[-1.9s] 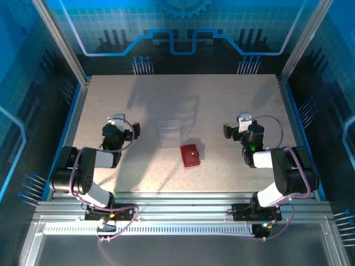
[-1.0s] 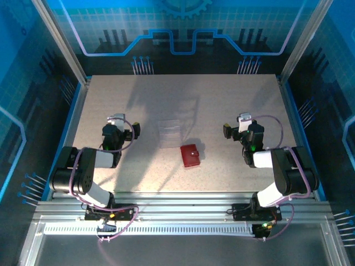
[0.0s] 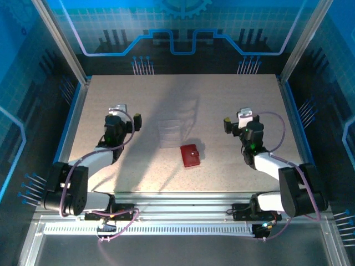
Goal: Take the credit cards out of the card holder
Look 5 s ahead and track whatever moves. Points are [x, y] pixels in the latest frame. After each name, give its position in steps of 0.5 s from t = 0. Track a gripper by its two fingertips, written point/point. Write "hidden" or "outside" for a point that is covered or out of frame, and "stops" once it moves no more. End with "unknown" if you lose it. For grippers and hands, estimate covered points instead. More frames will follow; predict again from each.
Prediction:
clear plastic card stand: [170, 134] [170, 134] [170, 134] [170, 134] [170, 134] [175, 130] [183, 122] stops
robot's left gripper: [117, 115]/[136, 115] [132, 111]/[150, 109] [139, 113]/[156, 110] [147, 134]/[162, 127] [159, 136]/[170, 128] [164, 130]/[175, 121] [173, 125]/[183, 116] [173, 127]/[183, 118] [169, 125]/[181, 117] [167, 137]/[178, 129] [163, 139]/[175, 132]
robot's right gripper: [229, 119]/[248, 115] [213, 114]/[231, 112] [187, 124]/[201, 122] [178, 135]/[191, 133] [170, 136]/[181, 137] [175, 132]/[185, 135] [184, 124]/[193, 128] [185, 124]/[194, 128] [190, 124]/[201, 126] [190, 145]/[202, 143] [187, 160]/[199, 158]

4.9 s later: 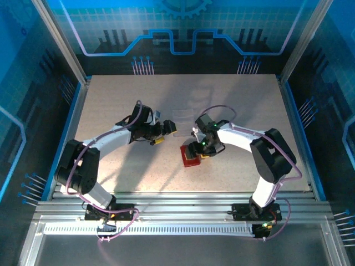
red card holder: [190, 155] [184, 156] [171, 156] stops
robot's left gripper: [164, 139]/[176, 131] [161, 138]/[173, 131] [160, 139]/[171, 133] [164, 140]/[168, 137] [167, 144]/[167, 144] [167, 149]/[167, 149] [168, 150]/[168, 150] [168, 151]/[168, 151] [167, 151]/[167, 151] [169, 143]/[169, 143] [169, 145]/[169, 145]
robot's right gripper: [189, 159]/[201, 157] [180, 161]/[192, 159] [170, 162]/[182, 160] [184, 151]/[194, 147] [182, 158]/[187, 149] [177, 158]/[178, 148] [175, 159]/[175, 151] [175, 159]/[175, 152] [174, 157]/[174, 151] [173, 154]/[173, 147] [176, 156]/[176, 149]

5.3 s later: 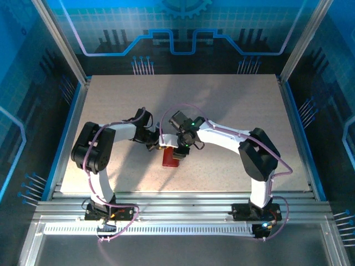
robot's left gripper: [169, 146]/[169, 146] [169, 146]/[169, 146] [169, 146]/[169, 146] [169, 146]/[169, 146] [169, 146]/[169, 146] [169, 147]/[169, 147] [168, 147]/[168, 147] [169, 139]/[169, 139] [159, 135]/[159, 135] [155, 137]/[155, 137] [156, 137]/[156, 137]
robot's right gripper: [175, 156]/[175, 149] [175, 157]/[175, 151] [174, 158]/[173, 151] [176, 159]/[175, 153] [175, 158]/[175, 155] [175, 156]/[175, 156] [177, 160]/[177, 154] [171, 154]/[175, 148] [163, 157]/[172, 153] [166, 155]/[178, 150] [171, 156]/[182, 152]

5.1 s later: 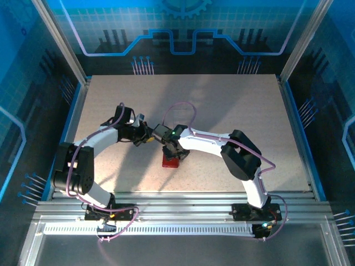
red card holder: [171, 156] [172, 156] [172, 156] [168, 157] [162, 156] [160, 155] [160, 154] [160, 154] [163, 153] stops
robot's left gripper: [156, 137]/[156, 137] [156, 137]/[156, 137] [157, 138]/[158, 138] [163, 145]/[169, 143] [158, 155]/[169, 154] [157, 153]/[168, 153] [155, 153]/[165, 153] [153, 151]/[163, 151] [149, 149]/[160, 149] stops
robot's right gripper: [171, 156]/[182, 152] [176, 156]/[185, 153] [182, 157]/[186, 157] [180, 159]/[180, 159] [172, 158]/[172, 158] [170, 155]/[170, 155] [169, 154]/[170, 154] [169, 153]/[169, 153] [171, 153]/[172, 153] [174, 153]/[174, 153] [174, 154]/[174, 154]

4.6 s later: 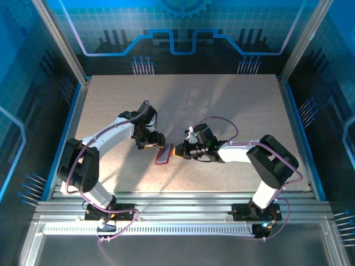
red card holder: [164, 154] [165, 152] [165, 151] [165, 150] [170, 151] [174, 152] stops
robot's left gripper: [150, 148]/[162, 147] [151, 149]/[162, 148] [157, 149]/[167, 146] [155, 147]/[163, 144] [167, 149]/[171, 147] [170, 149]/[173, 148] [176, 150]/[179, 148] [185, 153]/[187, 151] [185, 154]/[187, 153] [184, 154]/[186, 153] [170, 146]/[172, 145]
robot's right gripper: [174, 154]/[174, 154] [174, 153]/[174, 153] [172, 148]/[172, 148] [173, 149]/[174, 149] [188, 150]/[188, 150] [193, 149]/[193, 149] [195, 151]/[196, 151] [195, 150]/[198, 150] [191, 145]/[191, 145] [188, 153]/[188, 153] [187, 154]/[187, 154]

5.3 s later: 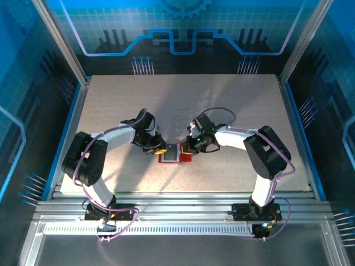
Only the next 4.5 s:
red card holder: [175, 153] [176, 153] [179, 154] [184, 155] stops
robot's left gripper: [164, 152]/[166, 151] [162, 150]/[164, 149] [163, 148]/[165, 148] [169, 146]/[171, 145] [174, 143]/[176, 143] [181, 149]/[182, 149] [185, 154]/[186, 153] [184, 154]/[185, 154] [182, 156]/[182, 156] [182, 156]/[182, 156]
robot's right gripper: [183, 152]/[183, 152] [179, 155]/[179, 155] [184, 157]/[184, 157] [191, 158]/[191, 158] [191, 155]/[191, 155] [190, 155]/[190, 155] [193, 158]/[193, 158] [191, 158]/[192, 158] [188, 153]/[189, 154] [185, 154]/[187, 155]

